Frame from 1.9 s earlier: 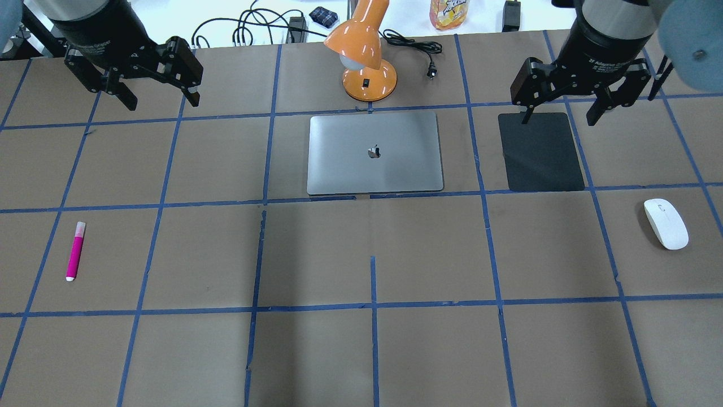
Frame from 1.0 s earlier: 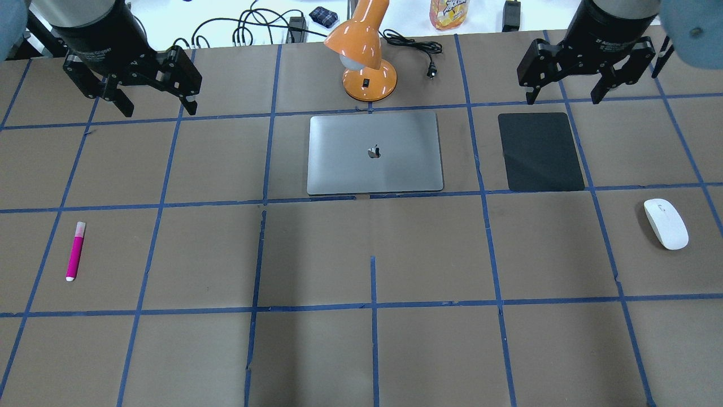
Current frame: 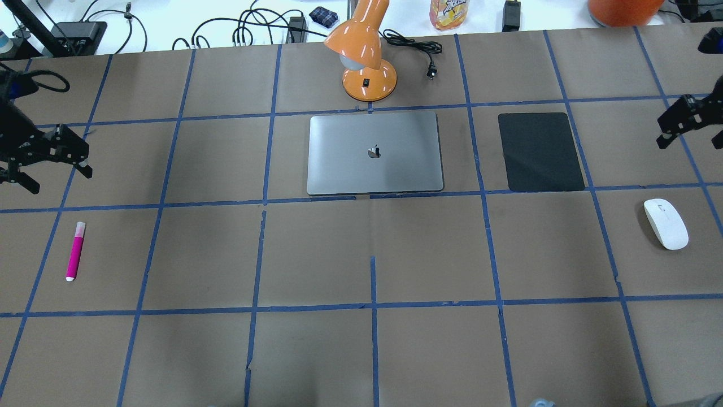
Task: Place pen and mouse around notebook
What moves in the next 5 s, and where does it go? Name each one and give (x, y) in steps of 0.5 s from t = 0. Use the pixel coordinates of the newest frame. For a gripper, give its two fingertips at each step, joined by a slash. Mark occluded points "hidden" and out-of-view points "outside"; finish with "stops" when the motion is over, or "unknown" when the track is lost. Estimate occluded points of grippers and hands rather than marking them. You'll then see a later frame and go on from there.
pink marker pen: (76, 251) (76, 251) (76, 251) (76, 248) (77, 245) (99, 237) (169, 220) (245, 210) (305, 207) (332, 216) (358, 226)
white computer mouse: (665, 224) (665, 224) (665, 224) (665, 224) (665, 224) (665, 224) (663, 217) (652, 187) (633, 164) (594, 159) (555, 153)
robot's left gripper: (39, 189)/(88, 174) (32, 225)/(74, 215) (50, 245)/(87, 238) (65, 251)/(88, 247) (73, 249)/(80, 248) (89, 237)/(97, 235) (171, 221)/(179, 217) (256, 210)/(263, 205) (303, 206)/(308, 200) (349, 214)/(351, 207) (366, 230)/(368, 223)
robot's right gripper: (662, 145)/(714, 145) (680, 194)/outside (680, 209)/outside (678, 212)/(721, 211) (651, 209)/(691, 205) (645, 217)/(684, 213) (649, 217)/(675, 214) (646, 192)/(672, 188) (604, 148)/(630, 145) (542, 129)/(566, 128) (531, 141)/(556, 141)

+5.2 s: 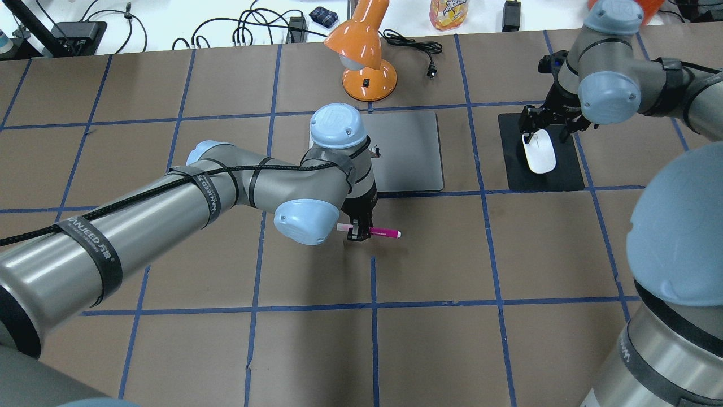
robot's left gripper: (366, 234)/(367, 227) (362, 240)/(364, 232) (349, 241)/(353, 220) (332, 218)/(343, 181) (256, 182)/(282, 145) (197, 174)/(236, 140) (155, 163)/(210, 143) (140, 150)/(197, 141) (127, 140)/(184, 133) (122, 135)/(179, 130) (120, 133)/(178, 129)
robot's right gripper: (530, 141)/(558, 140) (530, 128)/(569, 127) (528, 103)/(578, 104) (491, 98)/(550, 99) stops

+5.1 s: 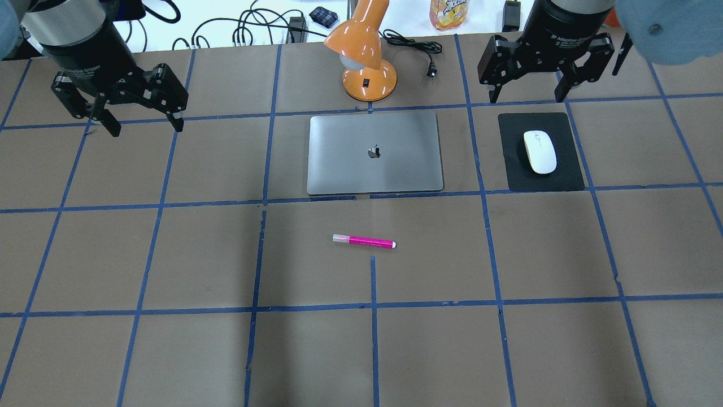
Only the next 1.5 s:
robot's left gripper: (122, 133)/(180, 128) (146, 129)/(205, 128) stops

